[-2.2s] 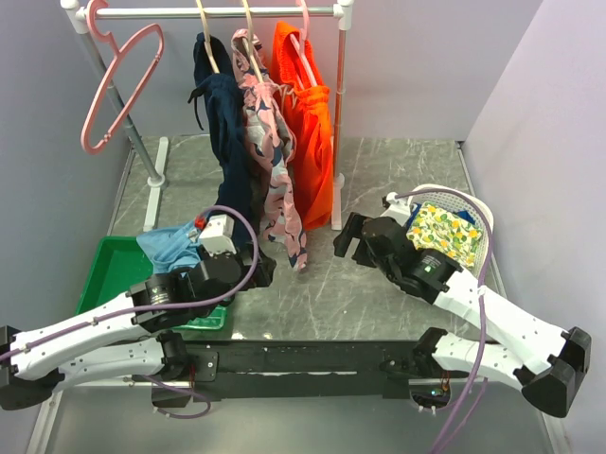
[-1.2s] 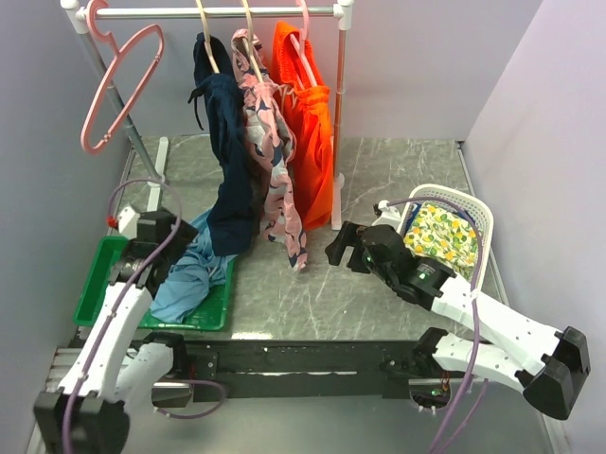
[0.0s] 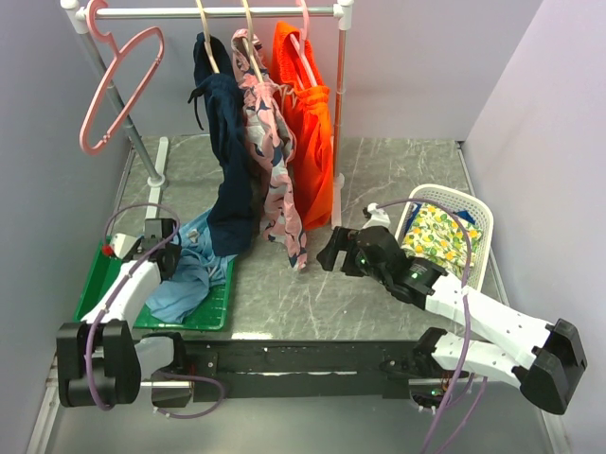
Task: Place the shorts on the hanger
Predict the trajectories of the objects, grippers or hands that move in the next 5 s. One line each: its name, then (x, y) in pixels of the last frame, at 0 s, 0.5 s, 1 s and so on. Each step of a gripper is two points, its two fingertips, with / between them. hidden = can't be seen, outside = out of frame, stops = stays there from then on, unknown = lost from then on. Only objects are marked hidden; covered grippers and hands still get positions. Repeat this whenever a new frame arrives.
light blue shorts: (186, 266) (178, 260) (157, 239) (148, 205) (172, 199) (198, 195) (238, 194) (286, 210) (298, 217) (312, 243) (336, 289)
robot's left gripper: (167, 269)/(171, 255) (136, 231)/(136, 231) (86, 184)/(86, 184) (94, 148)/(94, 148) (115, 117)/(115, 117) (148, 91)/(148, 91) (226, 105)/(226, 105) (297, 142)/(297, 142) (300, 145)/(300, 145) (274, 151)/(274, 151) (253, 247)/(253, 247)
robot's right gripper: (318, 256)/(347, 260) (271, 250)/(300, 245) (225, 236)/(255, 230) (200, 224)/(231, 225) (229, 215)/(259, 221) (248, 228)/(277, 234) (308, 240)/(331, 250) (322, 244)/(346, 254) (319, 241)/(330, 246) (384, 187)/(384, 187) (346, 257)/(346, 257)

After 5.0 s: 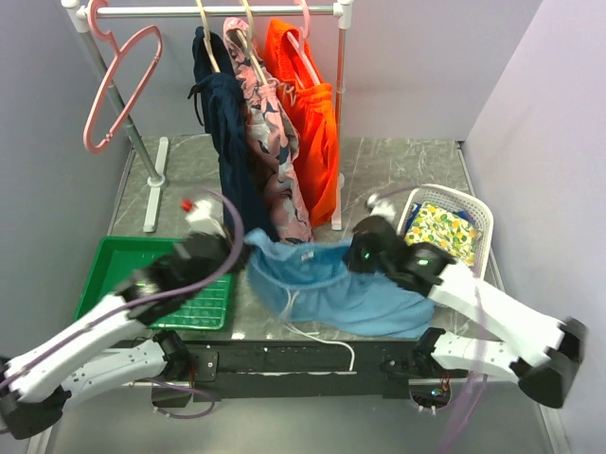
light blue shorts: (336, 289) (330, 294) (328, 296) stops
pink plastic hanger: (121, 80) (121, 80) (121, 80) (121, 80) (122, 80) (123, 79) (123, 79) (130, 77) (129, 79) (127, 88) (127, 119)
robot's left gripper: (253, 247)/(253, 247) (250, 271)/(267, 270) (211, 188)/(240, 189) (93, 88)/(128, 67) (68, 83)/(105, 63) (95, 106)/(122, 93) (124, 105)/(138, 100) (138, 99)/(139, 99) (129, 91)/(130, 91) (134, 108)/(135, 107) (130, 131)/(130, 131)
robot's right gripper: (346, 258)/(346, 258) (335, 269)/(335, 269) (331, 271)/(331, 271) (326, 275)/(326, 275) (317, 280)/(317, 280) (314, 284)/(314, 284) (314, 284)/(314, 284) (314, 283)/(314, 283) (312, 280)/(312, 280) stops

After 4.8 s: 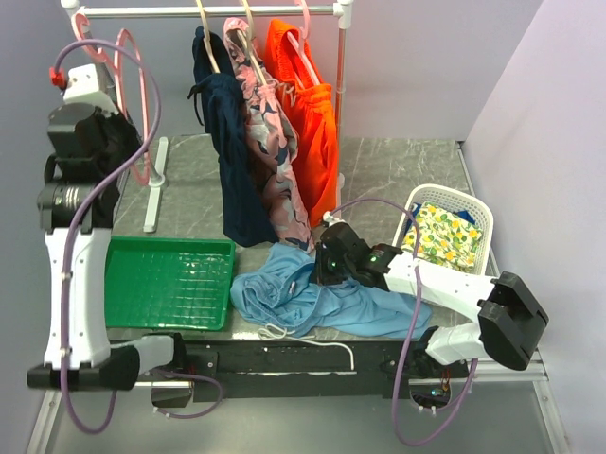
pink plastic hanger: (127, 102) (126, 139) (174, 161) (279, 235) (254, 269) (264, 281) (279, 286) (300, 281) (310, 288) (311, 289) (317, 296)
robot's left gripper: (133, 128)/(133, 128) (136, 172)/(137, 172) (165, 220)/(166, 220) (244, 261)/(244, 261) (218, 294)/(218, 295) (224, 309)/(224, 310) (248, 304)/(248, 304) (280, 301)/(280, 301) (293, 307)/(294, 307) (295, 308)/(295, 308) (298, 316)/(298, 316)
robot's right gripper: (312, 279)/(312, 279) (317, 274)/(317, 274) (329, 275)/(329, 275) (345, 278)/(345, 278) (356, 284)/(356, 284) (359, 275)/(359, 275) (349, 265)/(349, 265) (314, 269)/(317, 269) (324, 269)/(352, 273) (346, 244)/(367, 262) (350, 254)/(363, 268)

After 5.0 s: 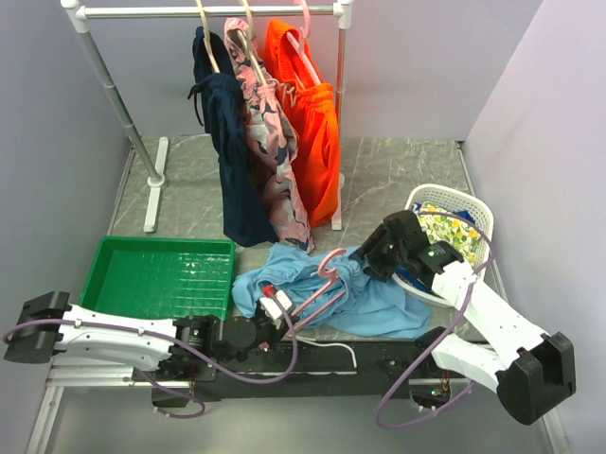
light blue shorts: (332, 293) (333, 291) (334, 289) (335, 288) (337, 286) (338, 276) (337, 276) (331, 272) (331, 277) stops
pink plastic hanger: (317, 297) (326, 300) (329, 294) (326, 289) (327, 279) (321, 259) (317, 253) (312, 247) (313, 261) stops
robot's left gripper: (298, 316)/(298, 316) (298, 299)/(315, 318) (262, 289)/(272, 291) (255, 286)/(266, 287) (264, 286)/(264, 286) (261, 292)/(261, 292) (265, 289)/(265, 289) (298, 262)/(317, 264) (275, 252)/(295, 262) (266, 275)/(291, 295) (289, 292)/(290, 293)
robot's right gripper: (351, 256)/(363, 270) (356, 266)/(356, 266) (354, 258)/(355, 258) (354, 256)/(355, 257) (359, 249)/(360, 250) (364, 222)/(364, 224) (364, 217)/(365, 219) (354, 217)/(355, 218) (357, 233)/(358, 234) (354, 236)/(355, 237) (351, 236)/(353, 237)

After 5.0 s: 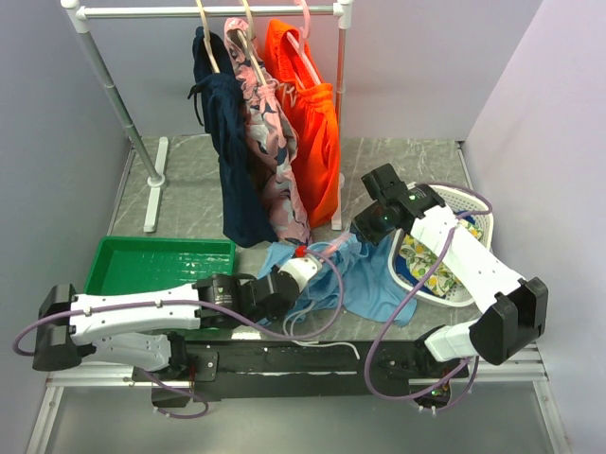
light blue shorts: (332, 278) (333, 272) (315, 277) (300, 279) (296, 278) (290, 273) (269, 276) (239, 286) (206, 280) (181, 276) (149, 249)
pink plastic hanger: (314, 262) (306, 250) (286, 245) (278, 241) (275, 240) (275, 231) (257, 231) (218, 241) (176, 232) (145, 231) (100, 195)
robot's left gripper: (289, 292)/(289, 293) (278, 289)/(279, 290) (261, 276)/(263, 278) (248, 279)/(249, 280) (245, 279)/(246, 280) (237, 277)/(238, 278) (216, 266)/(217, 267) (176, 282)/(177, 283) (141, 283)/(142, 284) (117, 291)/(118, 292) (80, 265)/(82, 265)
robot's right gripper: (351, 236)/(353, 237) (337, 191)/(364, 212) (331, 225)/(357, 222) (304, 241)/(326, 233) (304, 239)/(316, 235) (329, 185)/(329, 185) (310, 194)/(344, 188) (272, 173)/(305, 163) (228, 151)/(262, 142) (213, 154)/(245, 149) (230, 167)/(253, 165)

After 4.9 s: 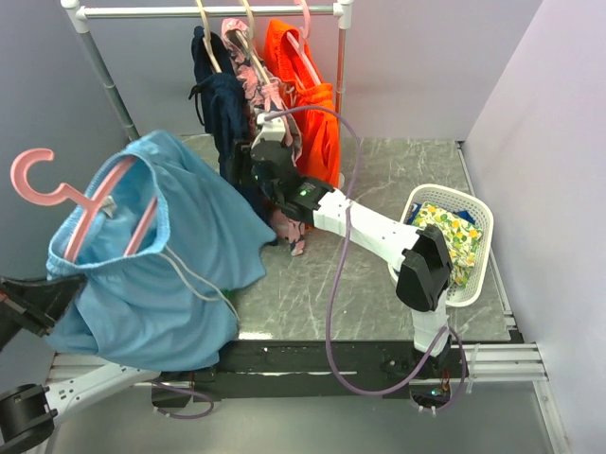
light blue shorts: (154, 259) (135, 221) (145, 194) (183, 212) (183, 203) (170, 165) (170, 148) (171, 140) stops
pink plastic hanger: (101, 208) (98, 156) (130, 123) (162, 144) (150, 130) (143, 90) (149, 70) (155, 62) (158, 61) (154, 64) (154, 65)
robot's left gripper: (84, 273)/(86, 273) (91, 220)/(93, 220) (133, 178)/(136, 178) (169, 194)/(171, 194) (150, 161)/(152, 161) (143, 123)/(145, 122) (145, 102)/(147, 101) (152, 92)/(154, 92) (156, 98)/(158, 98) (134, 101)/(171, 94) (134, 134)/(172, 126)
robot's right gripper: (228, 163)/(252, 161) (236, 173)/(251, 172) (238, 177)/(253, 176) (238, 175)/(252, 174) (238, 176)/(252, 176) (235, 178)/(249, 177) (233, 178)/(247, 177) (232, 174)/(246, 173) (226, 179)/(241, 178) (221, 180)/(237, 177) (227, 190)/(258, 183)

